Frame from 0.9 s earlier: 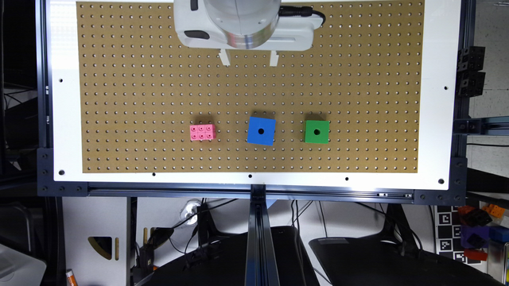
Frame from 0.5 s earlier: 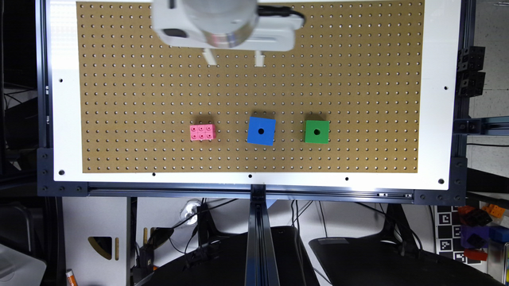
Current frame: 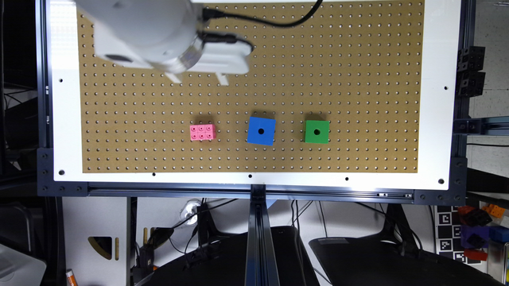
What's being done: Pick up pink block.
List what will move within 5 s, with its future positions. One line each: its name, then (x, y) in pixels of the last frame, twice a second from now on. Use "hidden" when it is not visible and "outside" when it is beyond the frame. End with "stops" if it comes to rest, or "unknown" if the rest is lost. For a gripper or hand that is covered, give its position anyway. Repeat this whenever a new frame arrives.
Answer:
gripper: (200, 75) (181, 99) (181, 106) (186, 111) (192, 117) (197, 123) (199, 127) (201, 130) (203, 130) stops

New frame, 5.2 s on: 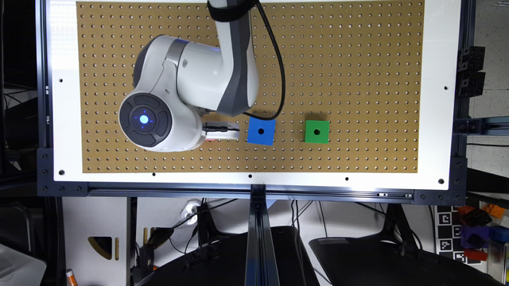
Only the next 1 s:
pink block: (203, 133) (196, 133) (187, 129)
gripper: (204, 132) (197, 132) (187, 128)

